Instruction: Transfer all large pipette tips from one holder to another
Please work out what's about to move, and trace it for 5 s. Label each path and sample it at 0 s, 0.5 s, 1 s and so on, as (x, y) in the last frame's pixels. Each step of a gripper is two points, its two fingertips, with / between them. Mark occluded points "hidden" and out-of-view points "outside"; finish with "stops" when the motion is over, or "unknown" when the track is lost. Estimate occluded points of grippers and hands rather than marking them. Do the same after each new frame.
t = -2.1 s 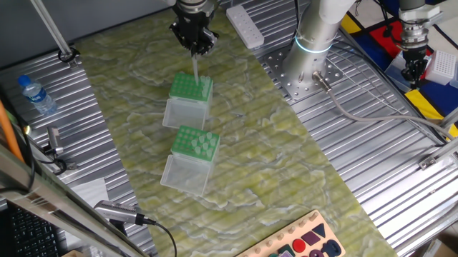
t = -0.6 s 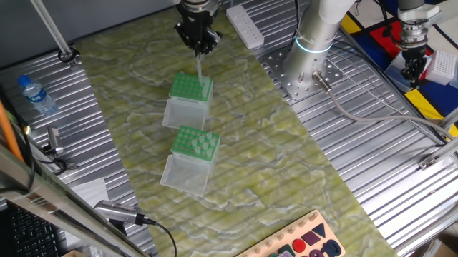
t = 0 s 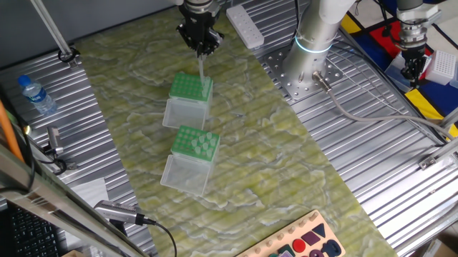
large clear pipette tip: (201, 71) (201, 71) (202, 77) (203, 84) (203, 88) hidden hidden hidden hidden (203, 88) hidden
gripper: (203, 57)/(200, 56) (203, 58)/(200, 57) (202, 60)/(199, 59) (201, 63)/(199, 62) (204, 65)/(195, 62) (199, 78)/(192, 75) (197, 97)/(197, 96) (200, 109)/(200, 109) (201, 108)/(201, 108) (201, 109)/(201, 109) (199, 120)/(199, 120)

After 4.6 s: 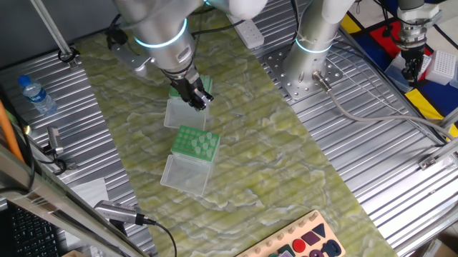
gripper: (201, 109)/(201, 109) (199, 120)/(199, 120) (203, 130)/(198, 126) (204, 136)/(199, 132) (201, 134)/(201, 134) (201, 135)/(201, 135) (200, 145)/(196, 143) (200, 150)/(195, 146) stops

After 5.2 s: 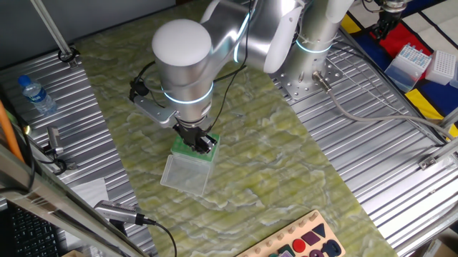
large clear pipette tip: (199, 156) (199, 154) (198, 146) (202, 137) (204, 129) (205, 117) (206, 106) (205, 103) (204, 101) (203, 100) (202, 94)
gripper: (200, 152)/(195, 148) (198, 150)/(196, 148) (199, 137)/(196, 136) (200, 127)/(198, 125) (202, 118)/(200, 117) (206, 106)/(203, 104) (205, 91)/(202, 90) (204, 89)/(201, 88) (204, 90)/(201, 88) (203, 90)/(200, 89) (202, 79)/(200, 78)

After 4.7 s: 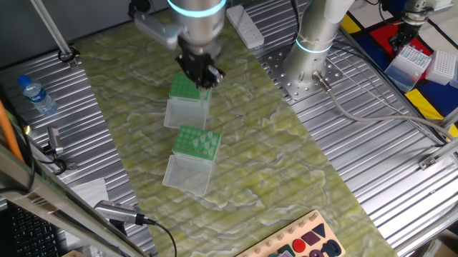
large clear pipette tip: (203, 99) (202, 90) (201, 80) stops
gripper: (203, 88)/(200, 86) (202, 78)/(199, 77) (202, 66)/(199, 66) stops

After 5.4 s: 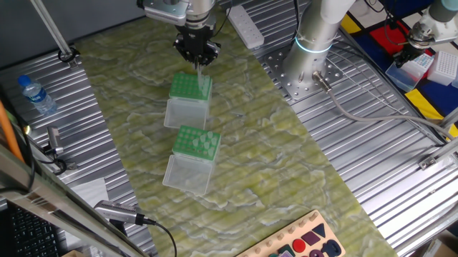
large clear pipette tip: (200, 78) (201, 86) (202, 91) (202, 91) hidden hidden hidden hidden hidden (202, 91) (202, 91)
gripper: (200, 68)/(197, 67) (201, 71)/(195, 70) (202, 80)/(192, 77) (200, 102)/(200, 102) (209, 127)/(209, 127) (213, 133)/(213, 133) (213, 134)/(213, 134) (213, 134)/(213, 134) (213, 134)/(213, 134) (206, 131)/(205, 130) (201, 138)/(198, 132)

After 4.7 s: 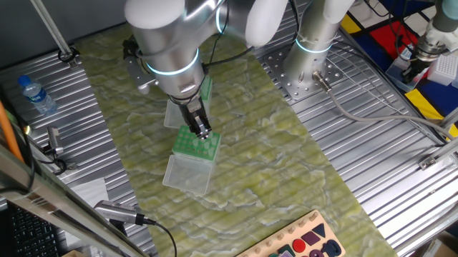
large clear pipette tip: (197, 148) (197, 148) (197, 148) (197, 149) (197, 149) (198, 150) (194, 139) (191, 128) (191, 117) (192, 106) (189, 101)
gripper: (204, 135)/(201, 130) (199, 139)/(196, 134) (198, 143)/(195, 138) (197, 145)/(194, 140) (197, 145)/(194, 140) (197, 145)/(194, 140) (195, 136)/(193, 134) (187, 119)/(185, 117) (188, 104)/(185, 102) (191, 94)/(188, 93) (189, 88)/(186, 87)

